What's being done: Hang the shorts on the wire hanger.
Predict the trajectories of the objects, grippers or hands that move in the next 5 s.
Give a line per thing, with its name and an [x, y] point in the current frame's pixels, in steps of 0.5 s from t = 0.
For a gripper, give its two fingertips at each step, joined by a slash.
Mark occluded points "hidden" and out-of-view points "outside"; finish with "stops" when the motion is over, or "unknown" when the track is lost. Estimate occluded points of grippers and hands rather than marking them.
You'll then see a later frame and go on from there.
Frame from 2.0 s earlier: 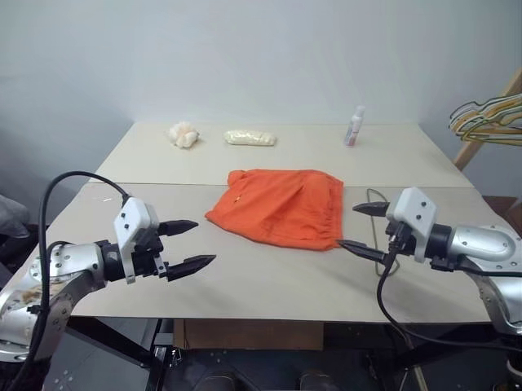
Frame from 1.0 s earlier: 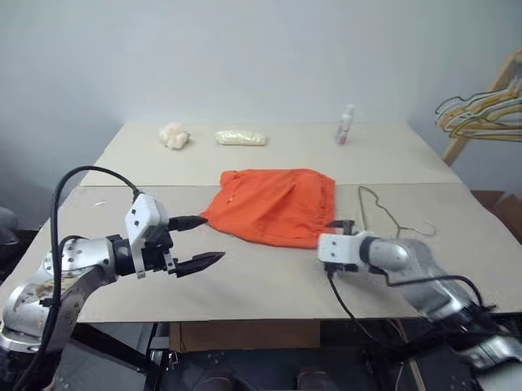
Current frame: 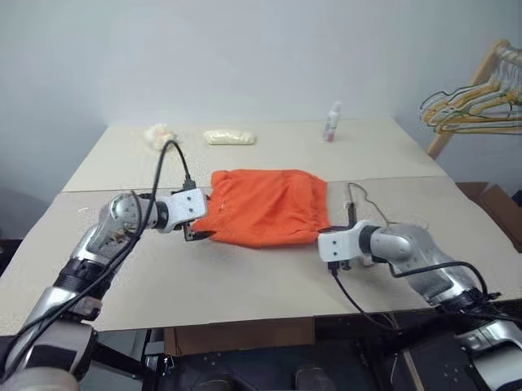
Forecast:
orange shorts: [264, 208] [254, 218] [253, 220] [251, 222] [241, 231] [245, 114] [249, 110] [249, 190] [244, 233] [247, 252] [246, 251]
olive wire hanger: [374, 222] [346, 213] [340, 212] [336, 212] [334, 211] [349, 212] [345, 211] [339, 211] [343, 213] [352, 215] [350, 213]
left gripper: [214, 200]/[217, 232] [223, 234]/[222, 257] [217, 243]/[214, 259] [207, 254]/[206, 258] [180, 268]/[179, 271] [184, 33]/[184, 37] [196, 55]/[196, 60] [206, 194]/[204, 208] [202, 277]/[197, 303] [213, 244]/[211, 290] [234, 225]/[238, 268]
right gripper: [324, 231]/[324, 235] [325, 231]/[325, 235] [324, 232]/[324, 236] [322, 236]/[322, 239] [315, 250]/[315, 254] [316, 64]/[316, 68] [330, 126]/[329, 130] [319, 197]/[320, 206] [320, 241]/[322, 257] [371, 218]/[355, 250] [354, 227]/[347, 244]

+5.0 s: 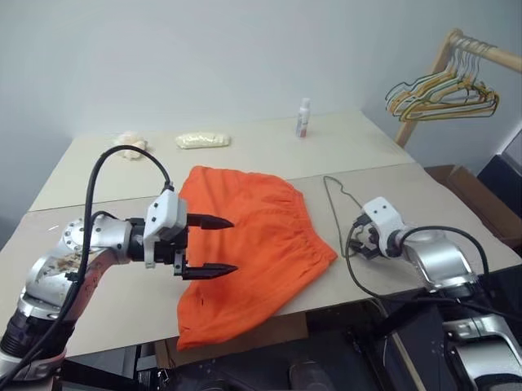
orange shorts: [246, 251] [246, 251] [233, 257] [224, 260] [223, 261] [224, 261] [228, 258] [232, 256] [234, 255] [236, 254] [242, 252]
olive wire hanger: [350, 213] [360, 209] [316, 194] [299, 190] [294, 185] [292, 185] [290, 190] [289, 195] [314, 201] [357, 210] [369, 215]
left gripper: [234, 225]/[238, 268] [234, 225]/[239, 268] [232, 171]/[246, 206] [238, 180]/[247, 203] [244, 206]/[247, 216] [245, 216]/[245, 220] [243, 219]/[243, 223] [241, 222]/[240, 225] [238, 213]/[240, 227] [234, 199]/[239, 230] [229, 199]/[236, 236]
right gripper: [354, 227]/[347, 244] [361, 244]/[360, 248] [354, 206]/[354, 210] [344, 193]/[344, 197] [339, 187]/[339, 190] [336, 187]/[336, 193] [332, 198]/[331, 206] [327, 208]/[326, 219] [340, 230]/[339, 233] [364, 252]/[365, 254] [366, 261]/[367, 264]

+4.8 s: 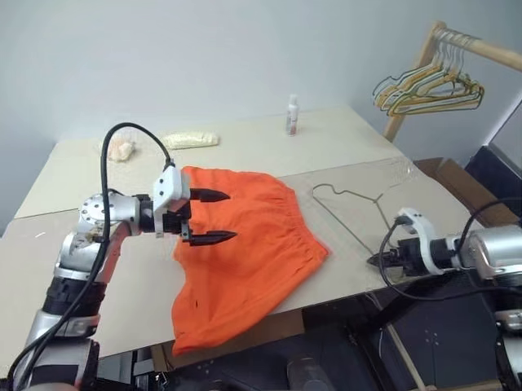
orange shorts: [237, 253] [248, 251] [257, 249] [262, 248] [264, 248] [254, 253] [251, 254] [257, 247] [248, 246] [235, 255] [228, 260]
olive wire hanger: [369, 213] [369, 219] [369, 226] [373, 231] [372, 231] [357, 236] [340, 234] [332, 210] [298, 189] [266, 189] [257, 195]
left gripper: [231, 197]/[237, 234] [227, 202]/[234, 239] [224, 206]/[231, 244] [224, 209]/[231, 247] [223, 211]/[231, 248] [221, 215]/[227, 254] [219, 218]/[224, 257] [221, 217]/[226, 257] [203, 169]/[208, 213] [198, 170]/[201, 207] [207, 201]/[208, 215]
right gripper: [366, 260]/[367, 262] [367, 264]/[367, 266] [367, 269]/[368, 272] [373, 276]/[374, 279] [372, 276]/[373, 280] [365, 283]/[365, 286] [348, 279]/[349, 282] [335, 250]/[336, 253] [318, 224]/[319, 227] [303, 220]/[303, 223] [297, 222]/[297, 226]

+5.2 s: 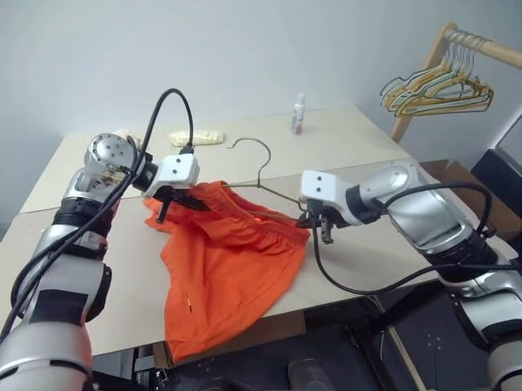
orange shorts: [226, 261] [225, 261] [223, 268] [229, 266] [239, 262] [251, 261] [254, 256] [255, 262] [254, 267] [248, 266] [242, 266]
olive wire hanger: [255, 196] [252, 191] [261, 197] [260, 190] [255, 174] [250, 196] [264, 177] [258, 196] [256, 219] [263, 210] [265, 209]
left gripper: [210, 208]/[210, 210] [211, 209]/[210, 212] [214, 209]/[213, 212] [214, 204]/[213, 207] [212, 202]/[211, 204] [198, 215]/[197, 218] [213, 205]/[212, 208] [205, 214]/[204, 217] [205, 226]/[204, 229] [212, 221]/[211, 223] [214, 218]/[214, 221]
right gripper: [296, 222]/[296, 226] [383, 199]/[359, 222] [283, 255]/[284, 258] [294, 248]/[294, 252] [309, 240]/[310, 244] [323, 225]/[324, 228] [327, 230]/[328, 233] [326, 229]/[327, 232] [334, 228]/[335, 231] [340, 216]/[331, 235] [279, 191]/[272, 211]

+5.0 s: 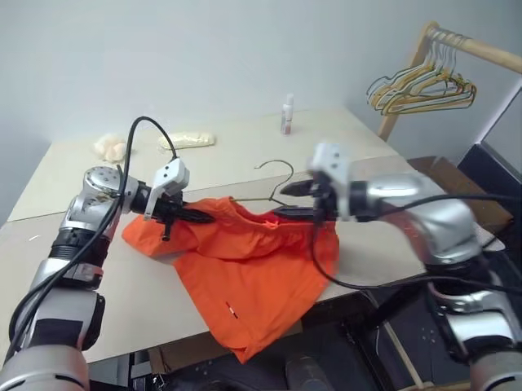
orange shorts: [242, 266] [242, 264] [245, 265] [249, 263] [254, 260] [259, 257] [263, 255] [260, 257] [260, 254] [261, 248] [261, 246]
olive wire hanger: [265, 209] [268, 207] [268, 208] [272, 207] [278, 206] [284, 204] [280, 201] [277, 201] [276, 198] [276, 191] [273, 186]
left gripper: [214, 218]/[214, 221] [215, 218]/[214, 221] [187, 205]/[187, 236] [189, 202]/[192, 230] [194, 194]/[193, 220] [198, 185]/[194, 209] [232, 193]/[228, 217] [235, 184]/[235, 210] [230, 197]/[234, 218] [233, 204]/[232, 208] [233, 203]/[232, 205]
right gripper: [279, 191]/[272, 211] [269, 204]/[269, 208] [269, 205]/[269, 209] [274, 205]/[274, 208] [281, 204]/[281, 207] [287, 203]/[287, 206] [282, 196]/[282, 200] [281, 198]/[281, 201] [285, 188]/[283, 197] [299, 166]/[292, 187] [355, 185]/[343, 216]

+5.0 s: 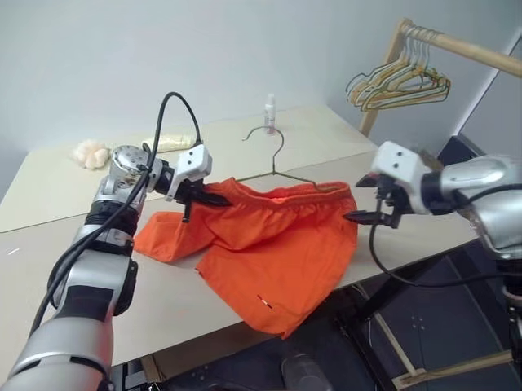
orange shorts: [261, 246] [263, 248] [272, 255] [325, 247] [420, 210] [461, 224] [461, 235] [465, 243] [476, 262] [490, 286] [502, 305]
olive wire hanger: [273, 186] [273, 193] [288, 202] [385, 187] [502, 155] hidden hidden hidden hidden hidden hidden
left gripper: [233, 203]/[232, 205] [233, 208]/[232, 210] [238, 177]/[239, 199] [246, 117]/[257, 151] [280, 126]/[293, 159] [286, 133]/[298, 167] [285, 137]/[296, 173] [283, 138]/[294, 173] [258, 155]/[273, 188] [228, 176]/[246, 207] [205, 192]/[225, 222]
right gripper: [355, 185]/[343, 216] [320, 213]/[320, 217] [330, 231]/[330, 234] [390, 237]/[390, 240] [457, 205]/[458, 209] outside outside outside outside outside [327, 176]/[308, 204]

